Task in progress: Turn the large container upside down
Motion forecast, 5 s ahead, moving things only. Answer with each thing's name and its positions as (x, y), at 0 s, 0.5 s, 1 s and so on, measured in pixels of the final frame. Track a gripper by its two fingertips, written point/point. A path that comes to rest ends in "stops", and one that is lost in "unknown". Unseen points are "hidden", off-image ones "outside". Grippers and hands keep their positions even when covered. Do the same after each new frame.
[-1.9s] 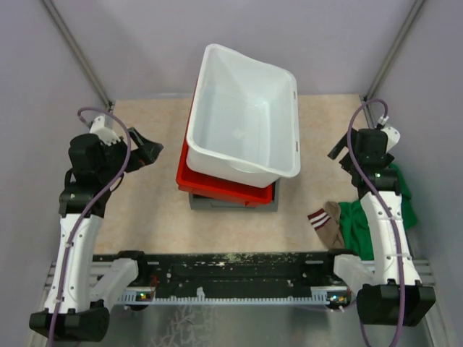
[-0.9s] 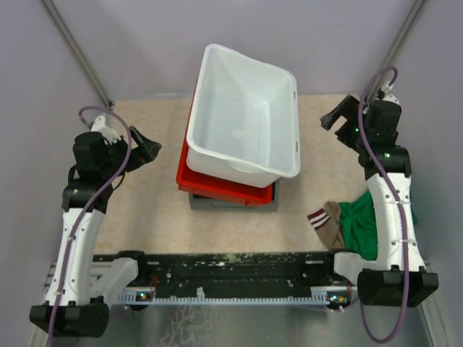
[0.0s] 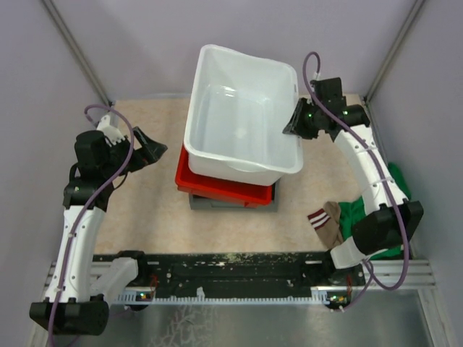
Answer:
large white plastic tub: (242, 118) (277, 80) (352, 121) (320, 129) (286, 129) (274, 140) (265, 150) (268, 153) stops
grey-green shallow tray: hidden (228, 136) (228, 136) (219, 136) (192, 135) (158, 136) (130, 137) stops
red plastic crate: (227, 144) (227, 144) (227, 144) (215, 143) (189, 142) (155, 143) (126, 144) stops
grey plastic crate: (234, 150) (234, 150) (234, 150) (223, 150) (196, 150) (167, 150) (143, 150) stops
robot's left gripper: (146, 155)/(166, 147) (141, 143)/(161, 135) (181, 119)/(205, 120) (218, 129)/(244, 135) (208, 141)/(233, 145) (191, 140)/(218, 143) (203, 151)/(228, 154) (206, 153)/(231, 155) (211, 158)/(235, 158) (215, 162)/(238, 161) (221, 170)/(243, 167)
robot's right gripper: (285, 132)/(289, 134) (327, 88)/(332, 91) (388, 121)/(395, 124) (368, 130)/(375, 132) (312, 122)/(317, 122) (265, 135)/(269, 136) (296, 149)/(305, 150) (315, 137)/(338, 142) (333, 139)/(360, 151) (334, 149)/(363, 159) (328, 153)/(357, 160)

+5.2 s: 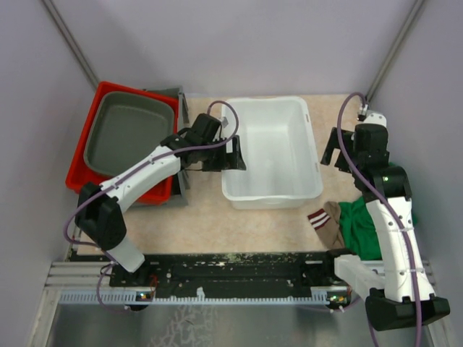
large white plastic tub: (270, 153) (286, 155) (286, 155) (286, 155) (286, 155) (273, 151) (247, 145) (245, 139) (263, 134) (281, 139) (298, 142)
robot's left gripper: (224, 170)/(246, 168) (240, 176)/(262, 178) (204, 150)/(226, 147) (184, 149)/(208, 144) (173, 149)/(197, 144) (176, 151)/(199, 145) (169, 147)/(192, 141) (165, 145)/(188, 139) (173, 148)/(195, 144) (180, 151)/(202, 149) (194, 160)/(213, 158)
robot's right gripper: (328, 153)/(357, 160) (321, 155)/(350, 160) (285, 167)/(311, 167) (252, 179)/(278, 174) (243, 188)/(260, 182) (247, 183)/(250, 182) (235, 147)/(238, 147) (227, 135)/(229, 136) (293, 129)/(292, 131) (321, 141)/(323, 156) (352, 131)/(368, 151)

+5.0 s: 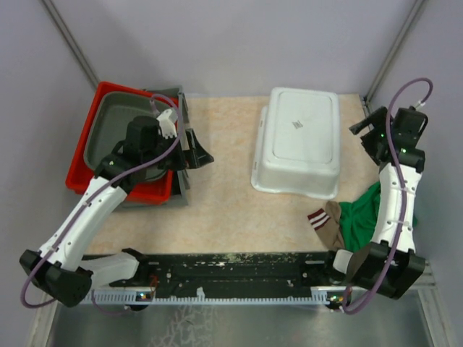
large white plastic tub: (298, 142) (302, 143) (302, 143) (343, 137) (349, 135) (354, 130) stops
robot's left gripper: (192, 160)/(212, 158) (193, 149)/(214, 146) (168, 147)/(191, 141) (169, 149)/(192, 143) (171, 152)/(194, 147) (171, 147)/(195, 143) (139, 149)/(165, 148) (139, 170)/(164, 177) (150, 172)/(166, 179) (158, 173)/(164, 176) (171, 155)/(171, 155)
robot's right gripper: (352, 129)/(367, 149) (263, 146)/(289, 150) (231, 154)/(254, 153) (284, 136)/(306, 141) (293, 117)/(315, 125) (296, 116)/(318, 124) (280, 132)/(305, 140) (284, 144)/(309, 152) (283, 149)/(308, 157) (283, 150)/(308, 158) (286, 146)/(312, 153)

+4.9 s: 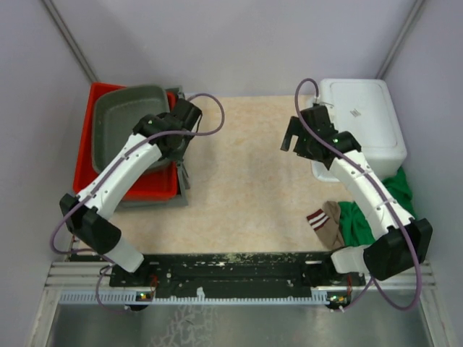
grey-green shallow tray: (132, 131) (135, 122) (175, 79) (240, 103) (270, 119) (280, 129) (275, 137) (271, 150) (275, 163) stops
robot's left gripper: (171, 156)/(171, 156) (164, 130)/(164, 130) (183, 95)/(183, 95) (234, 111)/(234, 111) (261, 114)/(261, 114) (256, 127)/(256, 127) (244, 139)/(253, 129) (236, 164)/(252, 157) (230, 178)/(249, 175) (206, 137)/(229, 135) (173, 154)/(198, 150)
robot's right gripper: (286, 146)/(312, 154) (285, 157)/(310, 165) (291, 155)/(317, 164) (326, 127)/(353, 141) (325, 131)/(353, 144) (329, 138)/(357, 151) (324, 146)/(352, 158) (303, 155)/(330, 164) (290, 175)/(316, 184) (265, 200)/(290, 205) (259, 154)/(282, 159)

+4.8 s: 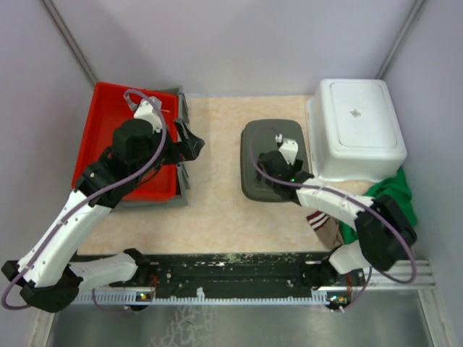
grey-green shallow tray: (274, 160) (274, 160) (274, 160) (271, 138) (269, 126) stops
red plastic crate: (130, 142) (130, 142) (130, 142) (130, 142) (130, 142) (130, 142) (128, 142) (130, 128) (137, 91) (190, 81) (270, 103)
robot's left gripper: (178, 145)/(203, 141) (169, 163)/(196, 159) (166, 162)/(193, 159) (167, 163)/(193, 158) (166, 168)/(191, 163) (162, 175)/(182, 173) (166, 186)/(176, 187) (164, 187)/(167, 187) (153, 123)/(157, 123) (193, 96)/(196, 96) (243, 119)/(244, 118)
robot's right gripper: (262, 172)/(286, 177) (255, 151)/(280, 154) (265, 202)/(290, 206) (265, 185)/(288, 190) (256, 152)/(278, 157) (280, 178)/(304, 185) (281, 177)/(305, 184) (281, 177)/(305, 184) (286, 173)/(309, 181) (302, 156)/(329, 165) (362, 117)/(398, 134)

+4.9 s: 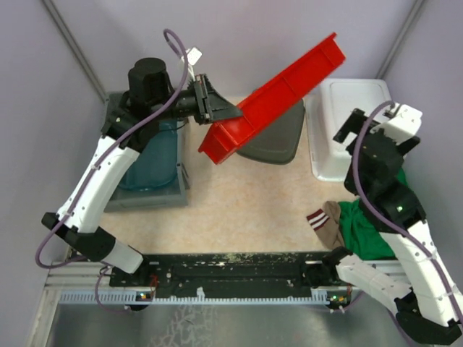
red plastic crate: (271, 99) (261, 130) (251, 162) (243, 178) (244, 192) (247, 204) (250, 213) (254, 221) (256, 220) (253, 213) (252, 212)
robot's left gripper: (240, 112)/(241, 111) (240, 153)/(240, 152) (223, 179)/(223, 177) (204, 175)/(204, 172) (201, 188)/(201, 186) (199, 196)/(199, 194) (200, 195)/(200, 193) (204, 194)/(203, 184) (192, 165)/(206, 157) (180, 159)/(195, 153) (178, 178)/(195, 173)
robot's right gripper: (353, 120)/(387, 136) (383, 108)/(423, 126) (358, 112)/(397, 123) (336, 117)/(373, 124) (279, 129)/(309, 120) (247, 176)/(258, 158) (235, 190)/(239, 178) (237, 195)/(237, 194) (240, 177)/(241, 177) (244, 163)/(254, 159) (265, 163)/(290, 162)

